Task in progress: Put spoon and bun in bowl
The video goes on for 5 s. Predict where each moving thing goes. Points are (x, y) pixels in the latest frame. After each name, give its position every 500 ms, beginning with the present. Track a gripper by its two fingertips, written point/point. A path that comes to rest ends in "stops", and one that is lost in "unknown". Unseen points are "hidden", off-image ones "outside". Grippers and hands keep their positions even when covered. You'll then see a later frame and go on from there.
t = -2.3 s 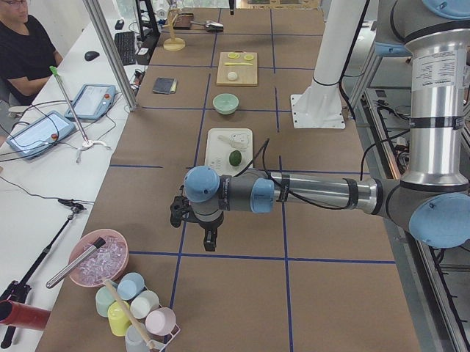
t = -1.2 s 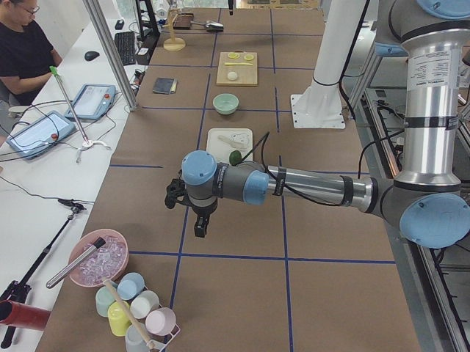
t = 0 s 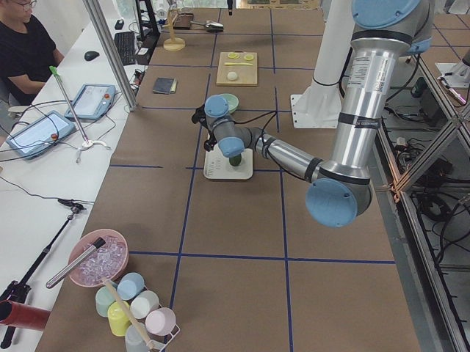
white spoon: hidden hidden hidden (232, 142) (233, 142) (231, 137) (226, 122) (221, 107) (219, 101) stops
robot's left gripper: (213, 143)/(225, 129) (222, 140)/(233, 129) (223, 141)/(235, 132) (222, 145)/(234, 137) (224, 146)/(232, 140) (227, 141)/(229, 139) (225, 129)/(227, 127) (221, 108)/(223, 105) (216, 98)/(217, 96) (218, 102)/(221, 96) (214, 107)/(218, 94)

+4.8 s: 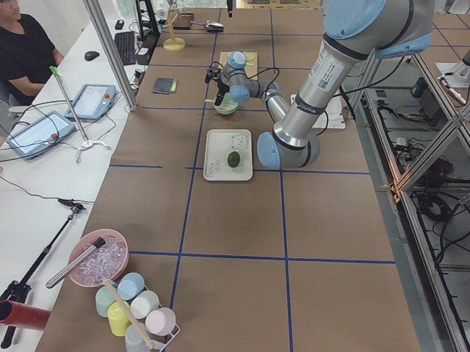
robot's left gripper: (217, 104)/(221, 94) (209, 114)/(215, 101) (198, 132)/(209, 119) (197, 137)/(208, 125) (197, 137)/(208, 125) (197, 137)/(208, 124) (197, 137)/(208, 124) (196, 136)/(207, 123) (197, 140)/(208, 127) stops
robot's right gripper: (233, 18)/(232, 14) (229, 30)/(229, 26) (224, 56)/(227, 52) (230, 75)/(233, 68) (234, 78)/(236, 72) (233, 79)/(235, 74) (233, 77)/(234, 76) (231, 73)/(231, 72) (226, 87)/(226, 86) (225, 95)/(226, 95) (224, 97)/(229, 93)

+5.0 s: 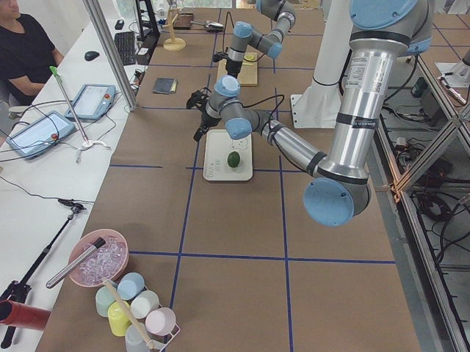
robot's left gripper: (197, 140)/(208, 127) (199, 148)/(210, 134) (190, 169)/(204, 156) (176, 204)/(194, 188) (189, 225)/(201, 202) (193, 232)/(204, 209) (192, 236)/(203, 212) (200, 240)/(210, 216) (200, 241)/(210, 216) (203, 245)/(210, 220) (203, 245)/(208, 219)
robot's right gripper: (224, 97)/(229, 93) (224, 83)/(230, 78) (223, 51)/(228, 47) (225, 25)/(227, 19) (234, 10)/(234, 4) (241, 12)/(240, 7) stops

